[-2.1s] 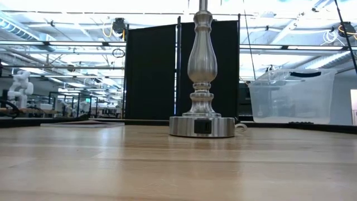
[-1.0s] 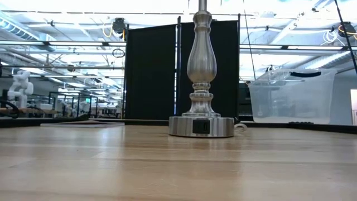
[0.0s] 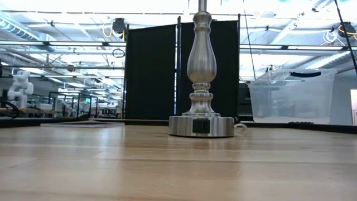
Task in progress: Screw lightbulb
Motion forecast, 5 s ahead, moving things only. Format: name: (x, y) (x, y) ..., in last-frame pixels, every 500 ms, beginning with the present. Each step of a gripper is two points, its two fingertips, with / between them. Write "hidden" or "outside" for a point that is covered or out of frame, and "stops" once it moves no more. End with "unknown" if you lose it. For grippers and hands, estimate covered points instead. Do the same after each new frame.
brushed silver lamp: (201, 73) (201, 73) (201, 73) (201, 73) (199, 73) (196, 74) (195, 74) (195, 74) (195, 74) stops

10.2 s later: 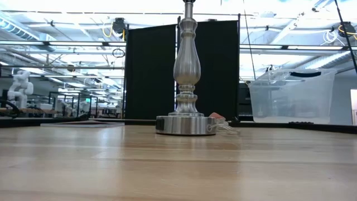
black robot gripper: outside outside outside outside outside outside outside (176, 7)/(172, 2) (169, 7)/(169, 3) (166, 26)/(166, 22) (173, 28)/(174, 23)

